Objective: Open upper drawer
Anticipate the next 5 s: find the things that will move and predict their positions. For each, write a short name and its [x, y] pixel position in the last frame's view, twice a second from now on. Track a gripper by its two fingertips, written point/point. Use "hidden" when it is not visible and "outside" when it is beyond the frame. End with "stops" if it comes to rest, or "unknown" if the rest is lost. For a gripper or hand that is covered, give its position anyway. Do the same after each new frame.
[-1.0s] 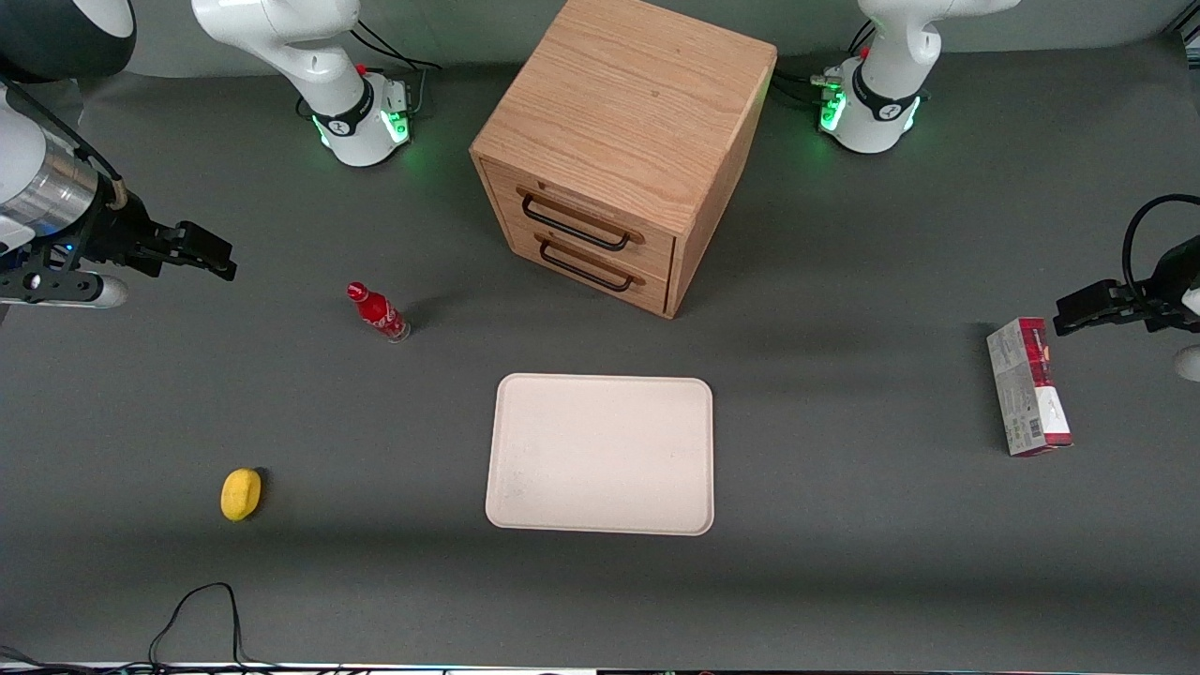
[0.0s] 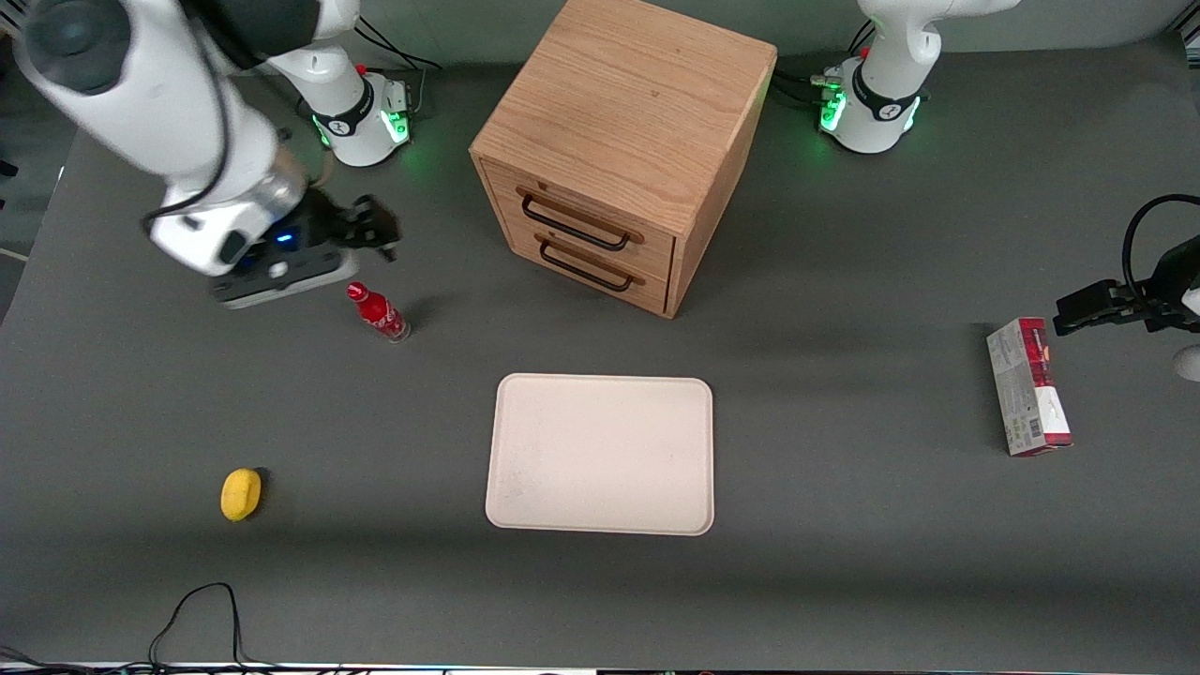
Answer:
wooden upper drawer with black handle: [613, 156] [613, 156] [613, 156] [613, 156] [613, 156] [613, 156] [582, 213] [553, 266] [547, 276] stops
gripper: [320, 275]/[390, 255] [462, 243]/[514, 195] [524, 249]/[562, 196] [537, 262]/[569, 211] [543, 271]/[575, 221] [542, 283]/[571, 232] [509, 340]/[541, 289] [457, 405]/[492, 354] [440, 415]/[479, 362] [264, 433]/[327, 385] [165, 311]/[238, 294]

